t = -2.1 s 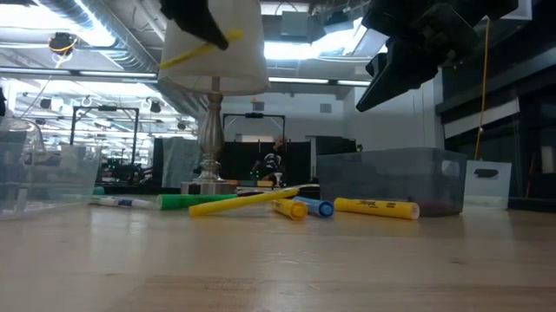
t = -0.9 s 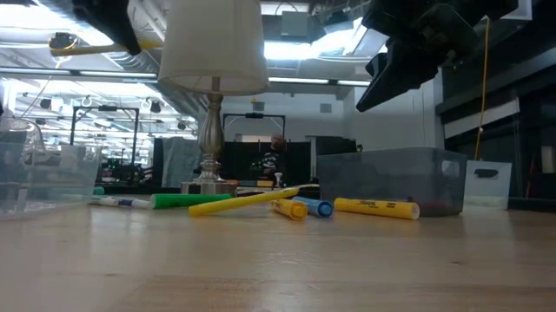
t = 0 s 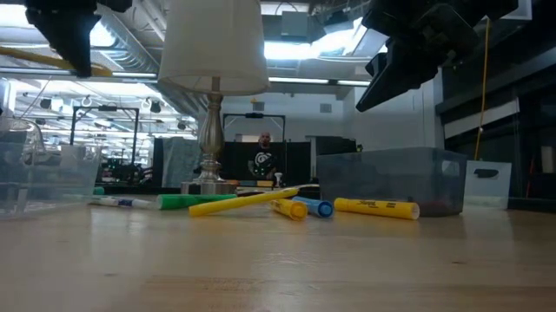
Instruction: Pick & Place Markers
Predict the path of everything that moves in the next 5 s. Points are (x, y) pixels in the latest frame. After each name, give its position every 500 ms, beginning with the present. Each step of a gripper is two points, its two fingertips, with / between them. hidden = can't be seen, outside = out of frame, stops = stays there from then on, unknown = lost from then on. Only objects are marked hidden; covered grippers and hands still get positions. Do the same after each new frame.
yellow toothbrush: (50, 62) (45, 75) (56, 76) (43, 109) (18, 135) (10, 168) (2, 202) stops
robot's left gripper: (85, 78)/(86, 77) (74, 91)/(73, 91) (79, 93)/(73, 94) (38, 120)/(30, 119) (26, 144)/(9, 141) (36, 142)/(16, 140) (69, 106)/(61, 106) (161, 73)/(160, 70) (203, 101)/(204, 98) (227, 149)/(230, 155) (251, 169)/(255, 173)

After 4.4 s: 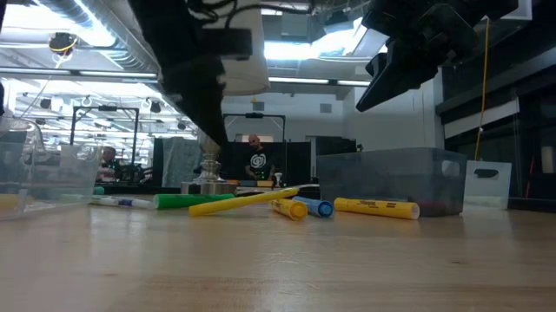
yellow toothbrush: (244, 201) (244, 201) (244, 201) (242, 194) (234, 158) (225, 122) (217, 83) (212, 55) (210, 48) stops
yellow highlighter: (289, 208) (289, 208) (289, 208) (290, 208) (294, 208) (298, 208) stops
robot's left gripper: (222, 141)/(225, 145) (252, 165)/(256, 169) (238, 206)/(242, 212) (237, 213)/(239, 217) (234, 208)/(234, 211) (222, 144)/(223, 145) (215, 89)/(216, 89) (209, 58)/(211, 58) stops
robot's right gripper: (361, 106)/(357, 108) (361, 106)/(357, 108) (361, 106)/(357, 108) (361, 106)/(357, 108) (361, 106)/(357, 108) (361, 106)/(357, 108) (361, 106)/(357, 108) (360, 105)/(356, 107) (386, 66)/(378, 72) (440, 35)/(428, 42) (471, 43)/(458, 49)

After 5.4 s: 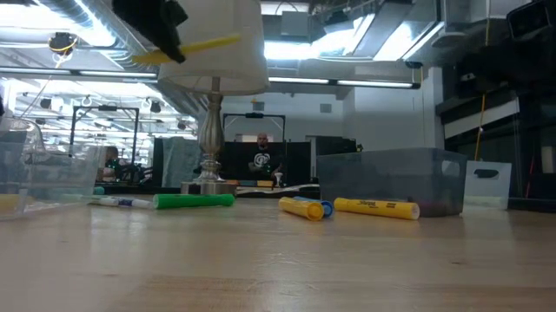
yellow toothbrush: (186, 50) (131, 62) (96, 70) (76, 71) (36, 70) (20, 71) (20, 135) (17, 195) stops
robot's left gripper: (182, 61)/(179, 60) (133, 64)/(130, 61) (87, 81)/(82, 78) (79, 79)/(75, 76) (19, 75)/(14, 72) outside outside (8, 75)/(11, 73) (34, 82)/(34, 80) (122, 84)/(122, 80) (190, 70)/(192, 66)
robot's right gripper: (479, 54)/(465, 59) (480, 63)/(466, 68) (452, 76)/(444, 81) (434, 88)/(430, 92) stops

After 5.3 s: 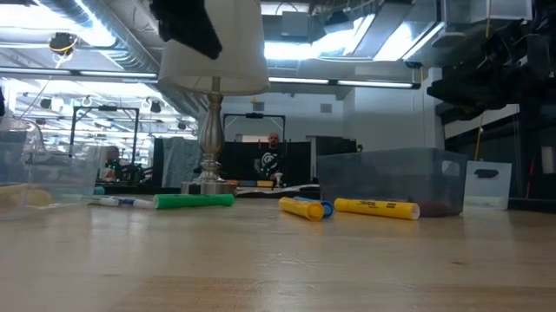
purple and white marker: (122, 203) (122, 203) (122, 203) (122, 203) (122, 203) (122, 203) (122, 203) (122, 203) (124, 201) (159, 161) (242, 105)
thick green marker: (194, 201) (194, 201) (194, 201) (194, 201) (194, 201) (194, 201) (194, 201) (194, 201) (197, 201) (212, 201) (211, 201)
clear plastic bin: (45, 179) (45, 179) (45, 179) (45, 179) (45, 179) (45, 179) (44, 178) (41, 178) (34, 177) stops
robot's left gripper: (217, 57)/(220, 52) (230, 58)/(234, 54) (236, 119)/(240, 121) (242, 137)/(246, 141) (171, 158)/(160, 164) (156, 162)/(140, 168) (135, 191)/(116, 197) (134, 204)/(121, 207) (129, 203)/(126, 204) (160, 161)/(158, 161) (252, 91)/(251, 91)

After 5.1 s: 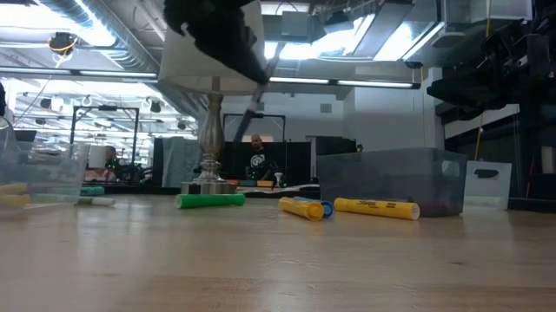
purple and white marker: (258, 94) (319, 48) (349, 54) (352, 80) (360, 66) (372, 81) (378, 116) (375, 129) (372, 141) (371, 146) hidden
robot's left gripper: (265, 82)/(265, 82) (321, 31)/(322, 30) (350, 42)/(351, 42) (353, 67)/(354, 67) (361, 56)/(362, 56) (373, 71)/(374, 70) (381, 109)/(382, 110) (377, 137)/(377, 139) (378, 136)/(378, 139) (378, 135)/(378, 140) (375, 133)/(376, 140)

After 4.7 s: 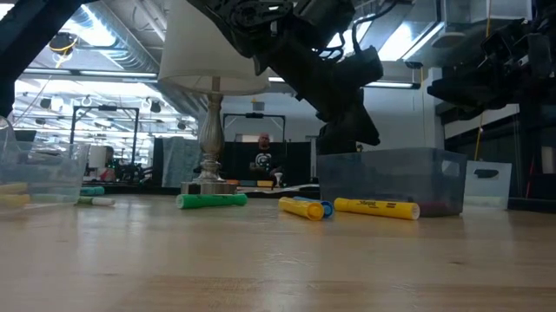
light green and white marker: (80, 200) (80, 200) (80, 200) (80, 200) (80, 200) (80, 200) (79, 200) (78, 200) (77, 200) (94, 200) (107, 201)
robot's left gripper: (378, 135)/(378, 141) (369, 135)/(369, 143) (366, 115)/(366, 121) (321, 95)/(319, 98) (228, 111)/(225, 111) (157, 159)/(152, 160) (108, 182)/(101, 184) (90, 191)/(81, 194) (97, 204)/(87, 207) (114, 204)/(111, 205) (148, 194)/(148, 194)

